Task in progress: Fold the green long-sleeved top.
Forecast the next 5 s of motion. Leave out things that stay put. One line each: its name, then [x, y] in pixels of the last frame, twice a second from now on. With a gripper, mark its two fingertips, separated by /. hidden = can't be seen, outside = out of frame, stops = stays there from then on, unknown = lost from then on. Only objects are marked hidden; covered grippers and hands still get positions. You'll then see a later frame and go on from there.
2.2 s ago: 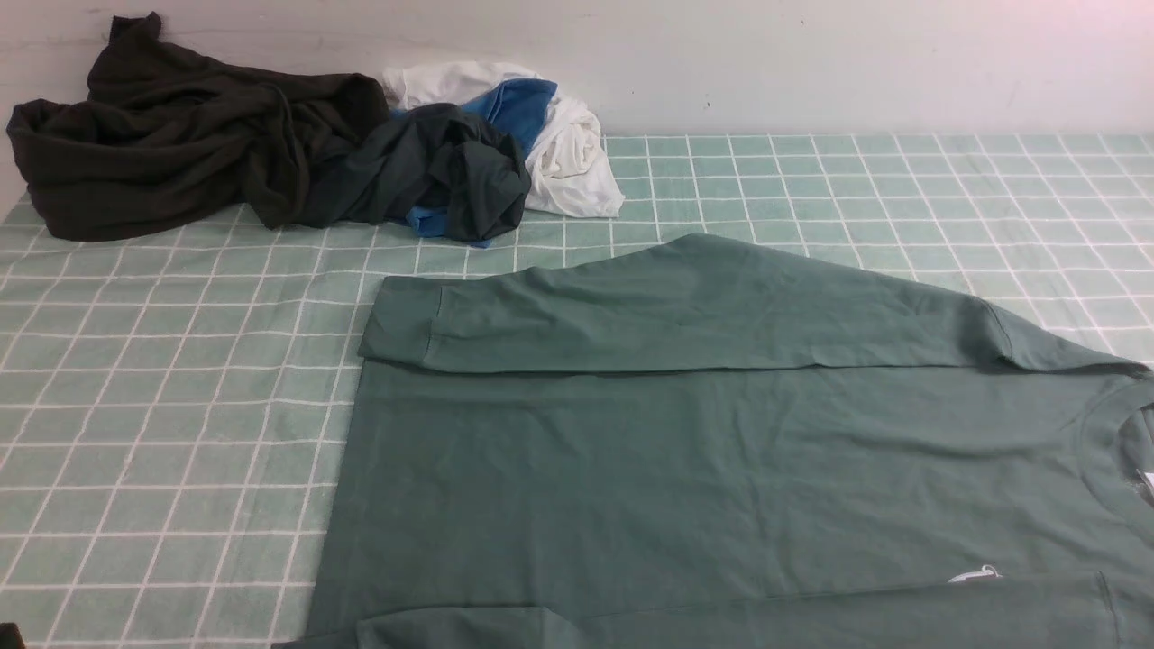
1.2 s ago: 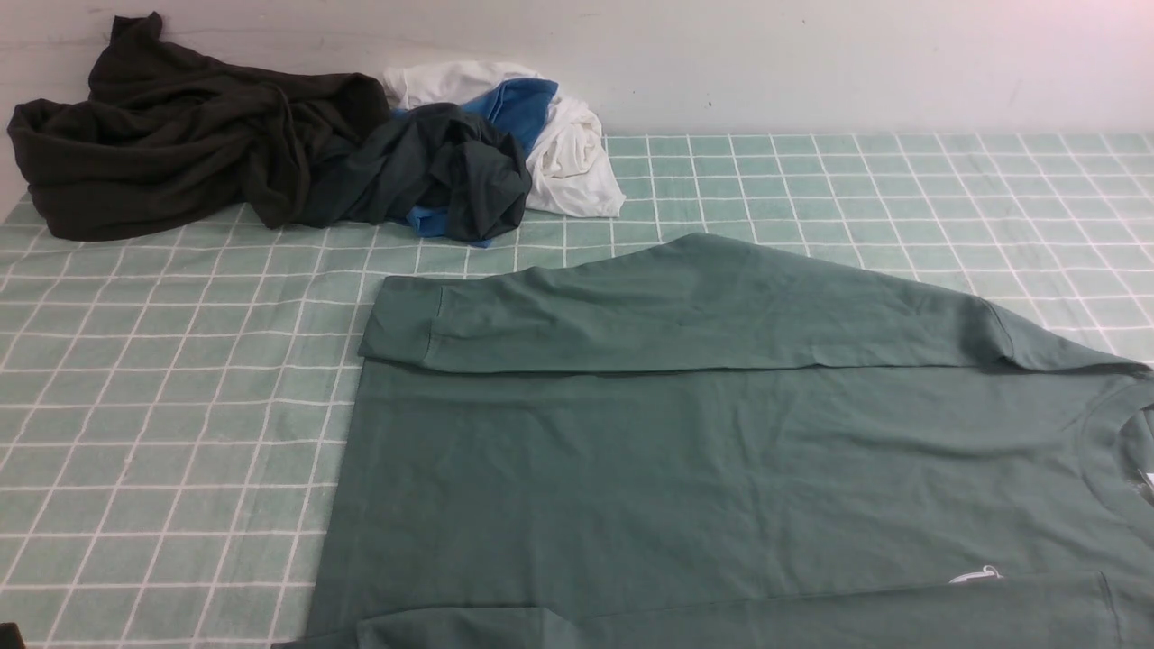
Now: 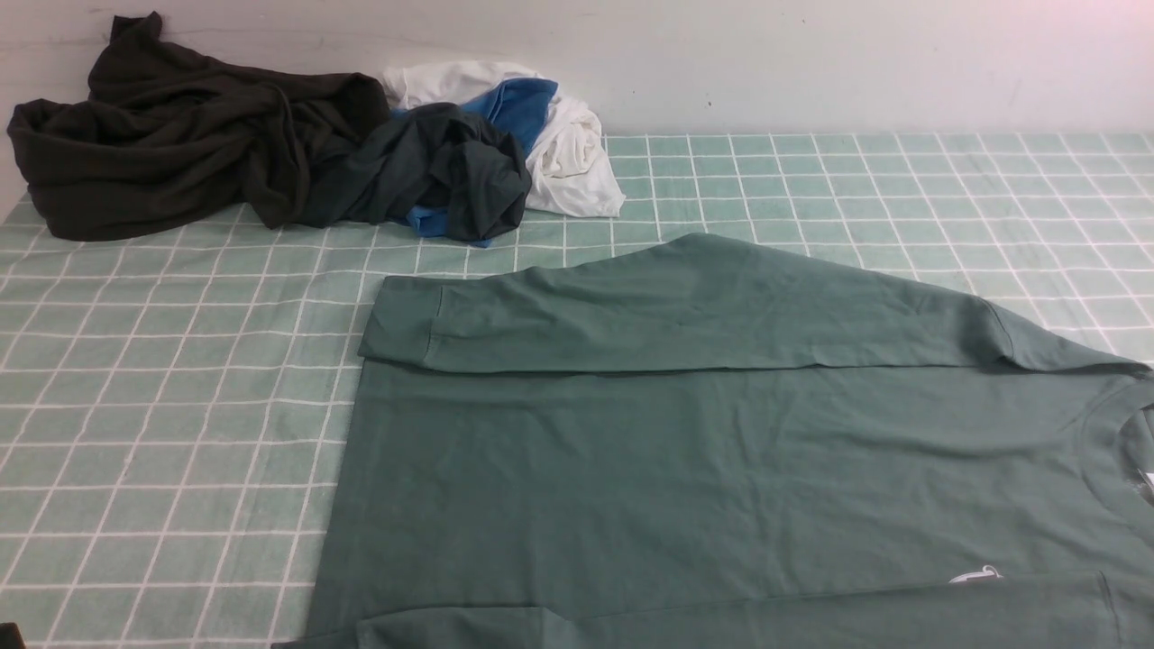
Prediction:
robot's left gripper: [22, 643]/[22, 643] [22, 643]/[22, 643] [22, 643]/[22, 643] [26, 643]/[26, 643] [38, 643]/[38, 643] [38, 643]/[38, 643] [76, 643]/[76, 643] [148, 634]/[148, 634] [146, 595]/[146, 595] [210, 595]/[210, 595] [356, 634]/outside

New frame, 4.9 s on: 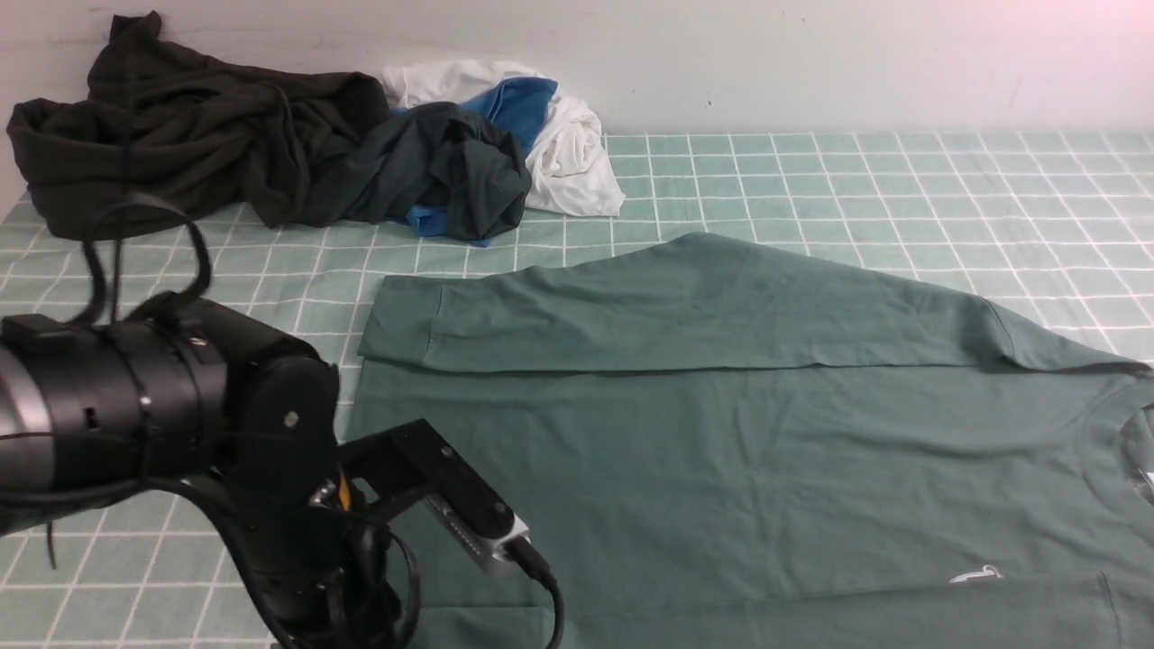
robot's left gripper: [340, 643]/outside [388, 641]/outside [451, 484]/[452, 486] [454, 413]/[456, 415] [466, 395]/[467, 397] [470, 401]/[472, 403] [476, 402]/[477, 404] [486, 391]/[488, 393] [439, 320]/[487, 355] [357, 299]/[419, 303] [391, 320]/[416, 321]
robot's right gripper: outside outside outside outside outside [1119, 604]/outside [1137, 617]/[1141, 617] outside outside outside outside

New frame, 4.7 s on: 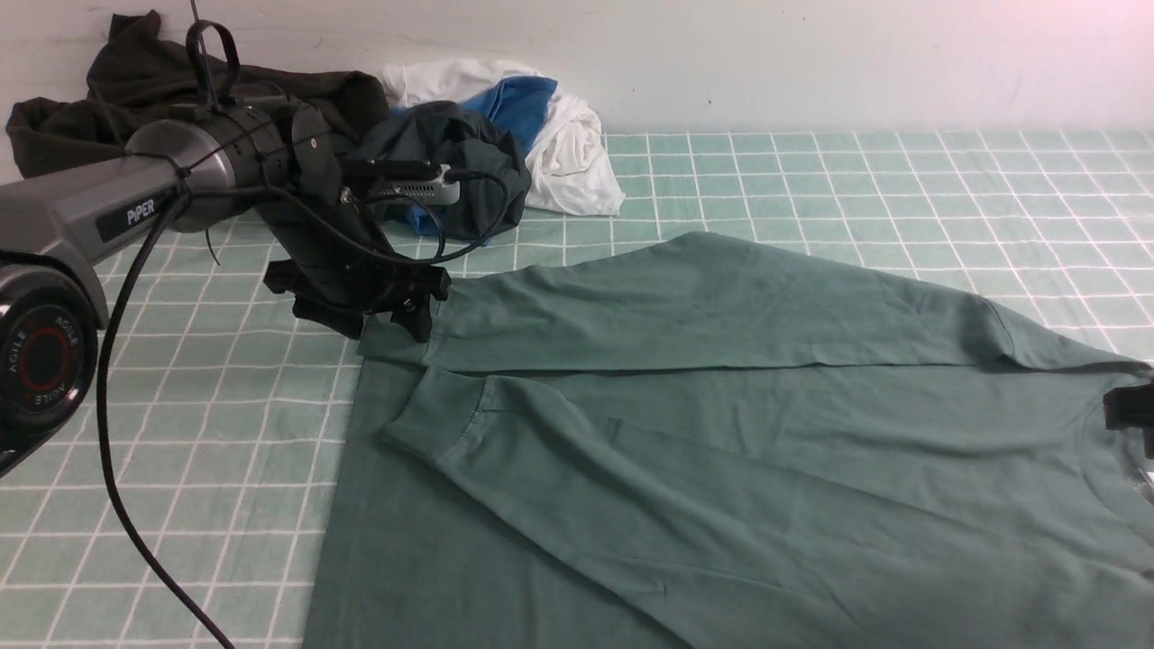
green long-sleeved top: [736, 474] [736, 474] [734, 477] [732, 480] [729, 482] [727, 485] [725, 487] [713, 493] [702, 500] stops
robot's left gripper: [371, 320]/[429, 321] [401, 309]/[405, 309] [464, 241]/[467, 240] [397, 322]/[401, 322] [321, 586]/[363, 591] outside outside outside outside outside outside
robot's right gripper: outside outside outside outside [1125, 480]/outside [1089, 626]/[1152, 596] [1099, 630]/outside [1101, 627]/outside outside outside outside

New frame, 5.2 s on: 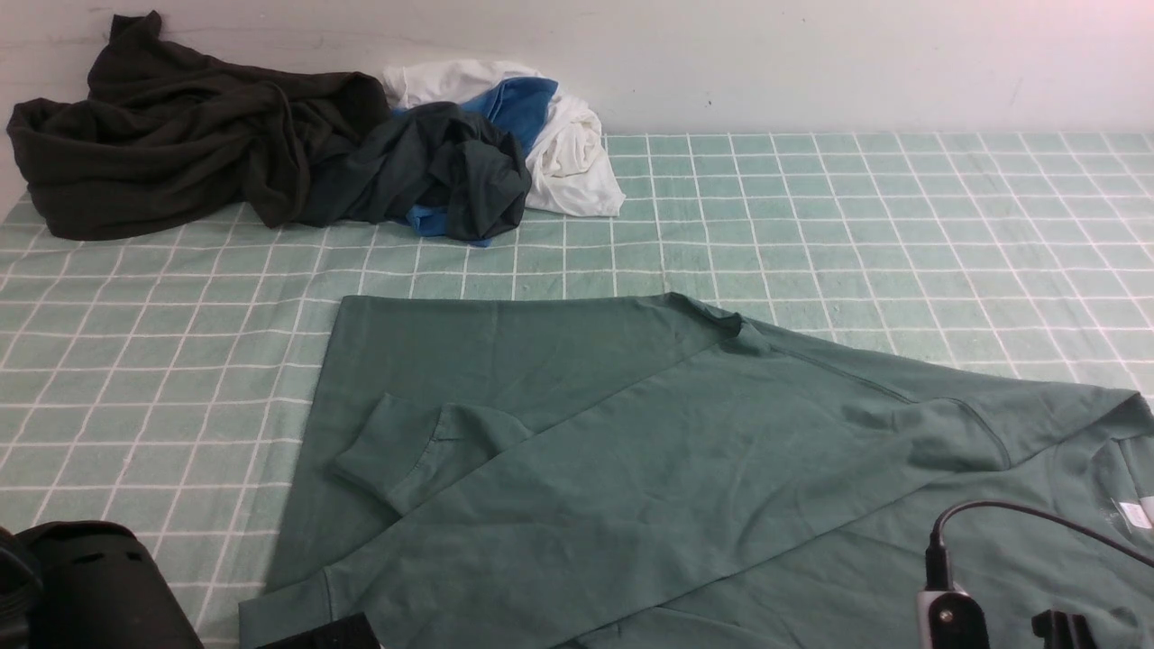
green long-sleeved top: [700, 501] [700, 501] [697, 493] [679, 435] [671, 398] [680, 409] [674, 415] [671, 416] [671, 416] [667, 416] [743, 400]
robot's left gripper: outside outside outside [262, 332]/[264, 335] [322, 260]/[328, 265] [310, 254]/[350, 277] [366, 491]/[366, 492] [358, 493]/[358, 493] [358, 494]/[358, 494] [357, 493]/[357, 493] [292, 374]/[292, 374]
robot's right gripper: outside outside outside [1009, 363]/[1010, 361] [932, 317]/[940, 307] [999, 298]/[1053, 278] [1026, 458]/[1082, 448] outside [1152, 475]/outside [1125, 472]/[1149, 474] outside

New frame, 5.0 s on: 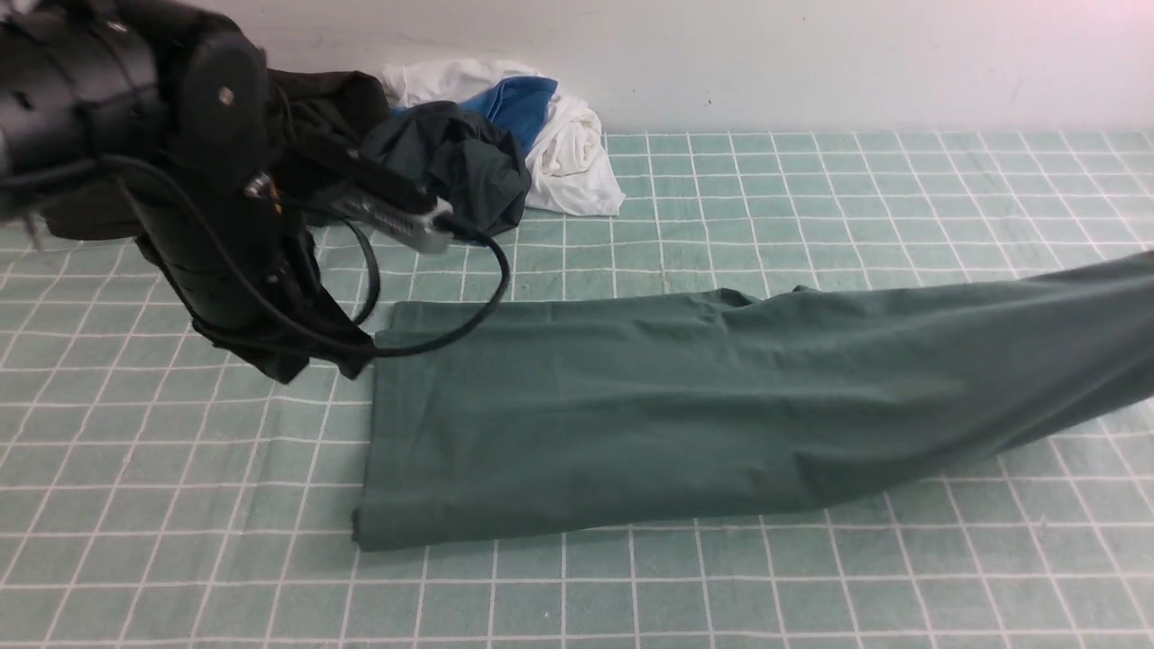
green long-sleeved top: [743, 400] [757, 400] [674, 408] [623, 414] stops
robot's left gripper: [292, 374]/[292, 374] [240, 320]/[240, 320] [212, 310]/[212, 310] [43, 240]/[43, 240] [47, 310]/[47, 310] [126, 427]/[126, 427] [52, 492]/[52, 492] outside stops
robot's right gripper: outside outside [879, 148]/[888, 145] [471, 322]/[491, 313] [619, 312]/[678, 280] [485, 523]/[538, 476] [621, 318]/[679, 276] [955, 317]/[965, 309] [1132, 348]/[1132, 348] [1126, 352]/[1126, 352] outside

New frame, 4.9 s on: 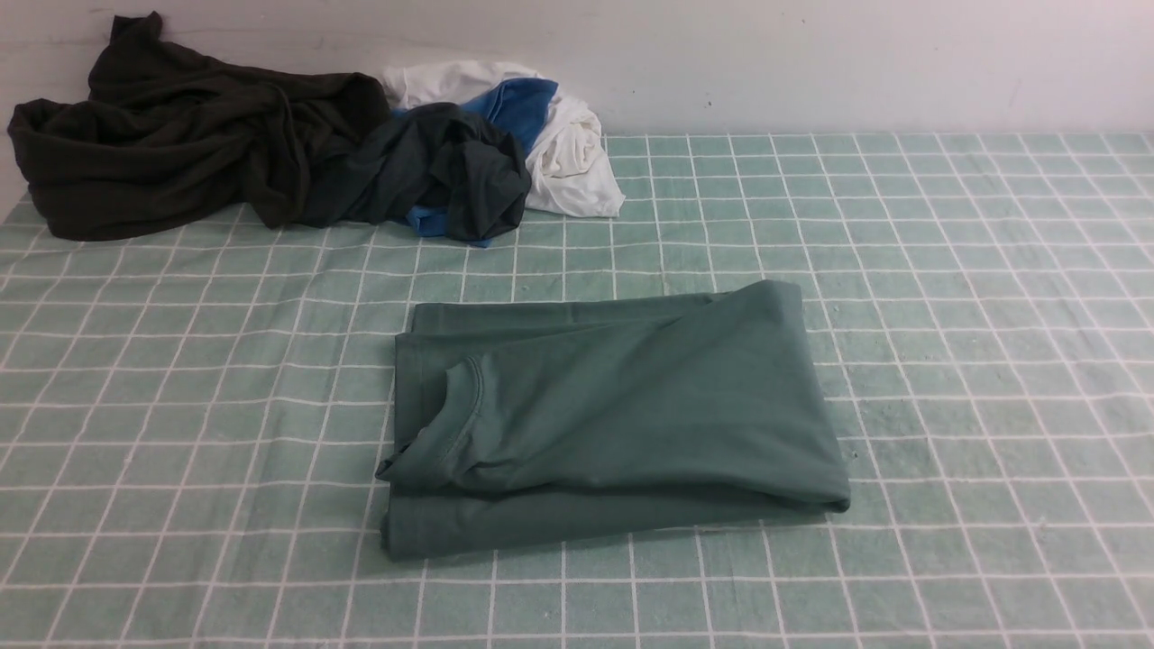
robot's left gripper: outside outside outside outside outside outside [35, 644]/[35, 644] stops

